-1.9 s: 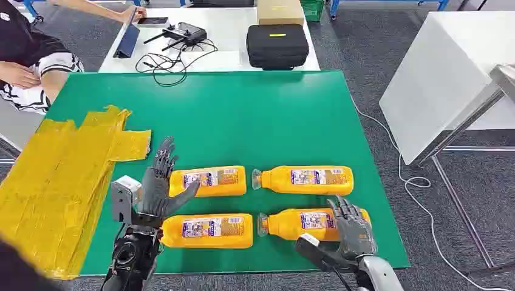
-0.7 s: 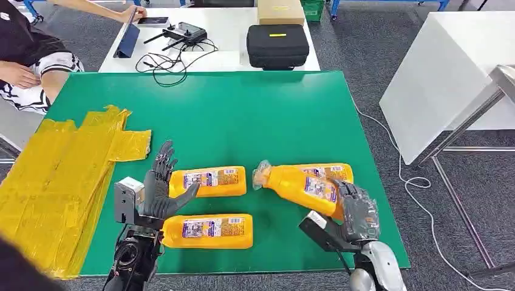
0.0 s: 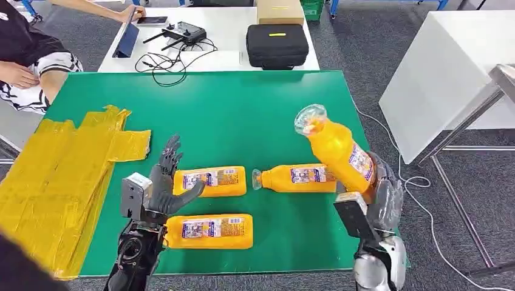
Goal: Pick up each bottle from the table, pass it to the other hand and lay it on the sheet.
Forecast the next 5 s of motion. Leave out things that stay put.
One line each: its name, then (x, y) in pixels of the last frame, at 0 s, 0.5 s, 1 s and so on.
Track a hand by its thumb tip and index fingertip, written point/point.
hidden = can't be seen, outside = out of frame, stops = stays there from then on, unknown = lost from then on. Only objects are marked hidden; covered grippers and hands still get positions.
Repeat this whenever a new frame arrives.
orange juice bottle: (341, 155) (288, 133) (253, 142) (222, 155) (216, 160) (215, 159) (199, 154) (116, 146) (60, 147) (50, 169) (50, 190)
left robot hand: (203, 182)/(177, 136) (242, 179)/(226, 110) (243, 181)/(225, 108) (239, 181)/(220, 104) (237, 178)/(218, 108) (238, 178)/(236, 134) (216, 159)/(204, 128) (147, 155)/(129, 117) (97, 155)/(78, 117) (80, 172)/(66, 140) (75, 191)/(65, 163)
right robot hand: (341, 190)/(366, 152) (273, 162)/(314, 133) (247, 170)/(274, 134) (229, 185)/(240, 143) (223, 193)/(232, 148) (223, 193)/(230, 147) (218, 188)/(238, 136) (264, 175)/(301, 128) (294, 168)/(341, 123) (299, 170)/(345, 126) (300, 172)/(345, 129)

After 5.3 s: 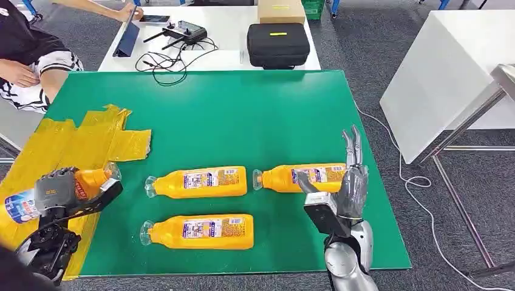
orange juice bottle: (55, 195) (56, 195) (61, 194) (68, 191) (74, 189) (79, 186) (81, 185) (81, 185) (79, 185) (64, 155) (107, 105)
orange juice bottle: (306, 179) (306, 179) (306, 179) (306, 179) (306, 179) (306, 179) (306, 179) (306, 179) (307, 178) (309, 171) (314, 154)
left robot hand: (80, 197)/(74, 169) (82, 200)/(75, 161) (86, 201)/(79, 158) (94, 200)/(83, 158) (107, 196)/(98, 154) (131, 188)/(126, 143) (93, 168)/(84, 121) (48, 188)/(61, 106) (17, 191)/(43, 100) (25, 183)/(51, 97) (32, 184)/(54, 104)
right robot hand: (300, 174)/(344, 131) (298, 173)/(341, 130) (297, 172)/(339, 130) (296, 171)/(338, 128) (298, 170)/(339, 128) (304, 170)/(345, 129) (309, 181)/(328, 137) (308, 191)/(313, 147) (306, 191)/(310, 152) (312, 185)/(317, 156) (318, 173)/(325, 141)
human hand on the left: (33, 72)/(39, 81) (33, 72)/(39, 81) (33, 71)/(40, 81) (34, 71)/(41, 81) (34, 71)/(41, 80) (33, 71)/(40, 80) (31, 70)/(37, 79) (34, 93)/(36, 108) (38, 158)/(28, 178) (33, 140)/(29, 159) (84, 82)/(92, 109)

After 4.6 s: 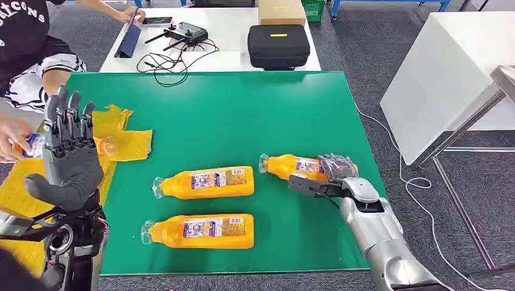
orange juice bottle: (60, 147) (119, 94) (131, 68) stops
orange juice bottle: (310, 170) (315, 150) (339, 104) (287, 117) (235, 130) (183, 142) (190, 141) (197, 139) (193, 143) (173, 155) (173, 155)
left robot hand: (27, 181)/(52, 96) (34, 185)/(54, 106) (139, 159)/(127, 111) (156, 163)/(137, 115) (172, 167)/(147, 120) (188, 170)/(157, 125) (190, 170)/(160, 122) (192, 170)/(163, 118) (193, 169)/(166, 113) (192, 169)/(168, 103) (190, 167)/(176, 122)
right robot hand: (314, 183)/(319, 157) (319, 170)/(327, 137) (320, 133)/(357, 108) (278, 146)/(306, 115) (236, 159)/(255, 122) (193, 172)/(204, 129) (202, 171)/(212, 128) (210, 170)/(219, 128) (208, 173)/(214, 132) (190, 184)/(193, 141) (189, 185)/(194, 143)
human hand on the left: (32, 132)/(30, 150) (97, 69)/(108, 99) (127, 80)/(145, 100) (96, 74)/(109, 90) (65, 68)/(74, 80) (34, 63)/(39, 70) stops
human hand on the right: (133, 20)/(145, 16) (132, 20)/(143, 15) (131, 20)/(142, 15) (133, 20)/(145, 15) (134, 20)/(148, 15) (135, 20)/(151, 14) (135, 20)/(149, 14) (135, 20)/(146, 13) (135, 20)/(146, 10) (135, 20)/(147, 4) (136, 20)/(150, 10)

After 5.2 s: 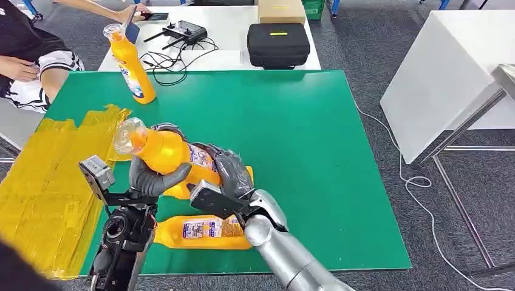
orange juice bottle: (173, 154) (117, 137) (130, 161) (99, 176) (70, 181) (63, 179) (82, 162) (95, 163) (97, 167) (99, 170) (100, 173)
left robot hand: (189, 166)/(179, 130) (143, 149)/(122, 113) (159, 174)/(163, 141) (127, 185)/(133, 155) (98, 185)/(97, 152) (90, 184)/(83, 145) (110, 174)/(100, 137) (141, 160)/(121, 106) (138, 167)/(115, 92) (134, 174)/(108, 78) (124, 196)/(87, 84)
right robot hand: (189, 186)/(194, 144) (223, 168)/(245, 111) (229, 168)/(249, 110) (232, 170)/(251, 113) (233, 174)/(253, 119) (237, 175)/(255, 121) (236, 175)/(251, 123) (218, 178)/(230, 127) (212, 189)/(220, 144) (206, 199)/(211, 161) (214, 200)/(223, 167)
human hand on the left: (34, 63)/(39, 71) (34, 63)/(39, 71) (31, 65)/(36, 72) (31, 65)/(36, 72) (31, 65)/(36, 72) (31, 64)/(36, 72) (32, 65)/(35, 73) (34, 69)/(34, 80) (46, 82)/(48, 92) (57, 95)/(62, 103) (56, 137)/(55, 156)

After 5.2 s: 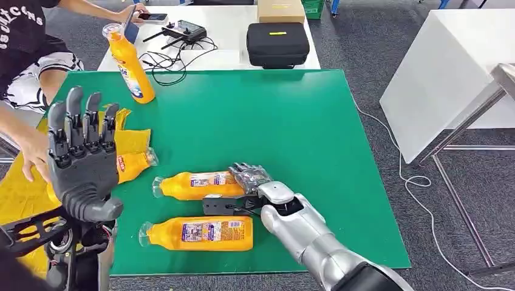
orange juice bottle: (101, 174) (101, 174) (90, 177) (64, 147) (39, 94) (89, 82) (97, 80) stops
orange juice bottle: (205, 186) (205, 187) (205, 190) (210, 164) (224, 113) (234, 90) (187, 107) (186, 110) (196, 111) (188, 124) (180, 137)
left robot hand: (119, 207)/(76, 88) (113, 227)/(64, 104) (113, 228)/(64, 107) (116, 223)/(67, 108) (140, 204)/(101, 109) (187, 177)/(169, 116) (198, 166)/(183, 117) (198, 164)/(185, 116) stops
right robot hand: (219, 200)/(229, 168) (220, 202)/(230, 170) (221, 203)/(230, 174) (229, 186)/(238, 153) (249, 154)/(256, 114) (241, 141)/(269, 100) (211, 159)/(234, 111) (210, 162)/(231, 115) (216, 161)/(235, 117) (212, 171)/(226, 126) (209, 180)/(216, 136)
human hand on the left: (55, 158)/(50, 182) (50, 167)/(44, 195) (45, 165)/(39, 190) (39, 130)/(34, 160) (64, 104)/(77, 117) (90, 97)/(109, 115) (74, 83)/(68, 102) (54, 72)/(49, 87) (38, 65)/(42, 75) (32, 65)/(37, 75) (27, 65)/(32, 76)

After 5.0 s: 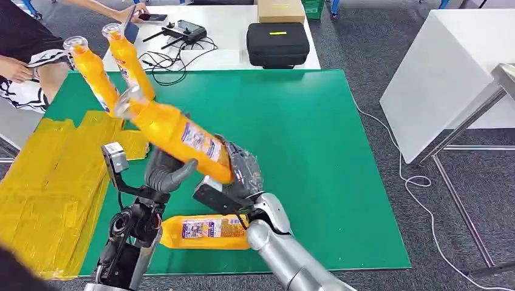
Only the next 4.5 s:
orange juice bottle: (180, 137) (163, 150) (157, 151) (142, 143) (114, 126) (107, 135) (106, 151) (104, 167) stops
left robot hand: (196, 162)/(187, 113) (190, 163)/(184, 115) (184, 163)/(180, 124) (164, 157)/(159, 124) (128, 148)/(112, 104) (125, 153)/(116, 107) (131, 162)/(131, 117) (137, 170)/(147, 127) (147, 166)/(136, 108) (157, 158)/(118, 81)
right robot hand: (209, 180)/(216, 136) (197, 190)/(203, 143) (194, 191)/(198, 144) (201, 186)/(212, 137) (225, 172)/(253, 119) (228, 183)/(250, 129) (226, 201)/(236, 146) (223, 219)/(222, 164) (220, 235)/(213, 183) (217, 250)/(205, 202)

